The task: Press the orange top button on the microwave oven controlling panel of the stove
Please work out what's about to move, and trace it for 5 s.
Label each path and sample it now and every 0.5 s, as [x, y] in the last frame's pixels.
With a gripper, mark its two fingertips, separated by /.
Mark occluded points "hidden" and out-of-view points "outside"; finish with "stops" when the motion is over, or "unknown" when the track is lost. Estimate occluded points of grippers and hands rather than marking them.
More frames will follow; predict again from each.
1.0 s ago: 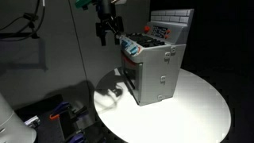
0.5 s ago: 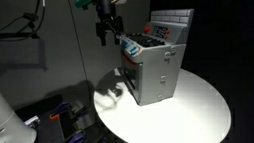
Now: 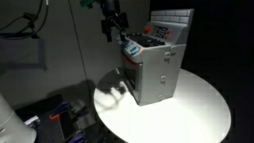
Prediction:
gripper: [123, 41]/[111, 43] [135, 29]/[124, 31] [147, 20]/[136, 22] [150, 19]/[140, 21] [151, 20]/[141, 21] [155, 22]/[149, 20] [162, 27]/[156, 24] [166, 33]/[161, 29] [169, 35]/[165, 30] stops

